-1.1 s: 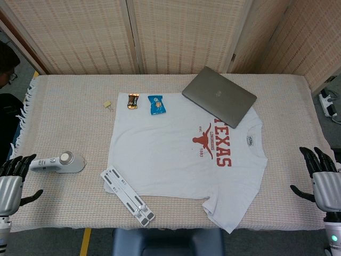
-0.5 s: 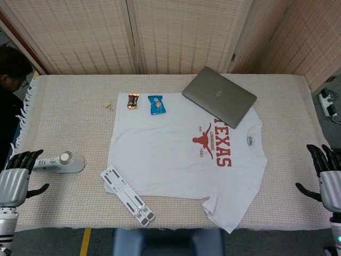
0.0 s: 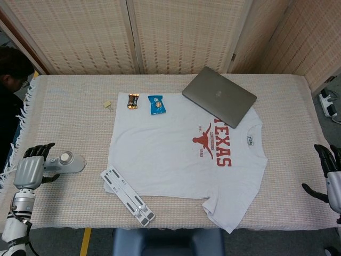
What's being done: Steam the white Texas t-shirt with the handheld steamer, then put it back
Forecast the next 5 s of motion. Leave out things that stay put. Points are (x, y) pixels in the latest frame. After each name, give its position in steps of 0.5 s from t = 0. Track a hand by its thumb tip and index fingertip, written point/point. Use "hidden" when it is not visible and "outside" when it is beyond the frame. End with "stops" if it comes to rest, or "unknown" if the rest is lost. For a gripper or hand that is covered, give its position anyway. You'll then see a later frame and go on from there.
white handheld steamer: (60, 163) (60, 163) (60, 163) (63, 162) (73, 156) (104, 150) (145, 148) (151, 148) (129, 137) (104, 130) (132, 138)
left hand: (59, 174)/(55, 143) (51, 171)/(48, 149) (51, 168)/(49, 153) (55, 166)/(54, 155) (64, 159)/(63, 148) (95, 152)/(95, 141) (136, 148)/(140, 138) (143, 147)/(147, 137) (123, 138)/(124, 128) (98, 134)/(96, 124) (125, 140)/(126, 130)
right hand: (302, 184)/(314, 145) (299, 184)/(311, 145) (299, 184)/(311, 145) (296, 185)/(307, 146) (276, 184)/(273, 153) (247, 184)/(232, 165) (225, 190)/(207, 177) (226, 190)/(210, 177) stops

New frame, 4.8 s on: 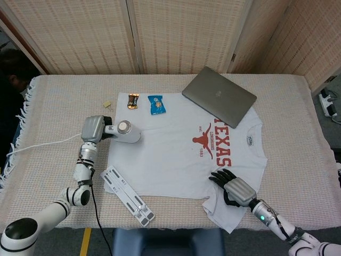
white handheld steamer: (118, 132) (153, 147) (140, 141) (122, 137) (121, 137) (136, 142) (137, 149) (137, 163) (125, 157) (78, 145) (72, 148)
left hand: (112, 135)/(111, 125) (145, 148)/(148, 137) (133, 141)/(134, 131) (115, 139)/(115, 129) (115, 140)/(114, 129) (130, 144)/(131, 133) (130, 150)/(133, 140) (128, 163)/(132, 154) (116, 158)/(120, 147) (73, 149)/(69, 138) (69, 153)/(65, 128)
right hand: (224, 191)/(208, 178) (228, 192)/(212, 179) (229, 192)/(213, 179) (228, 192)/(211, 179) (228, 192)/(211, 179) (229, 192)/(212, 179) (228, 193)/(212, 179) (229, 193)/(212, 180) (231, 189)/(215, 173) (237, 194)/(231, 159) (240, 193)/(237, 157)

